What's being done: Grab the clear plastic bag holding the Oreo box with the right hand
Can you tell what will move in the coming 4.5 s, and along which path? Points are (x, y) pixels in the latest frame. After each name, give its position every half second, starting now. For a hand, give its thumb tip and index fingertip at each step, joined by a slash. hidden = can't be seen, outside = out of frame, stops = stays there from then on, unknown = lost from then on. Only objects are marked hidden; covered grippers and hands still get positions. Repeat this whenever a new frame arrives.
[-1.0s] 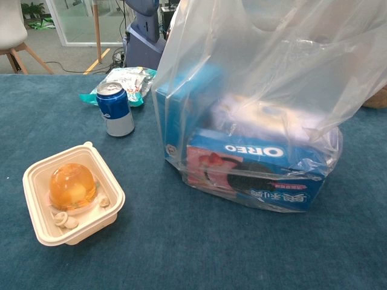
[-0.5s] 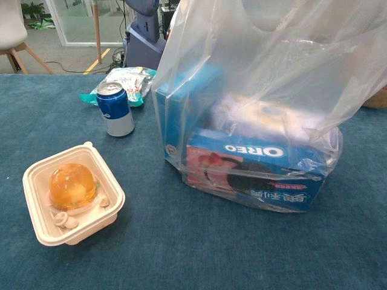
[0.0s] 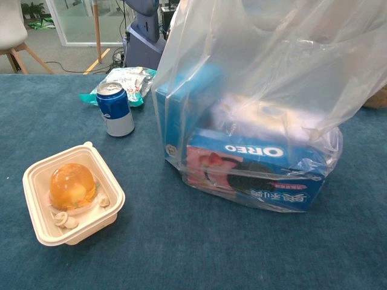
clear plastic bag holding Oreo box and other packages: (261, 99) (262, 99) (262, 100) (259, 102) (255, 100) (248, 99) (242, 99) (240, 100) (247, 101) (246, 87)
right five-fingered robot hand: outside (386, 75)/(357, 28) (373, 71)/(328, 28) (308, 61)/(279, 26) (271, 45)/(243, 25) outside outside outside outside outside

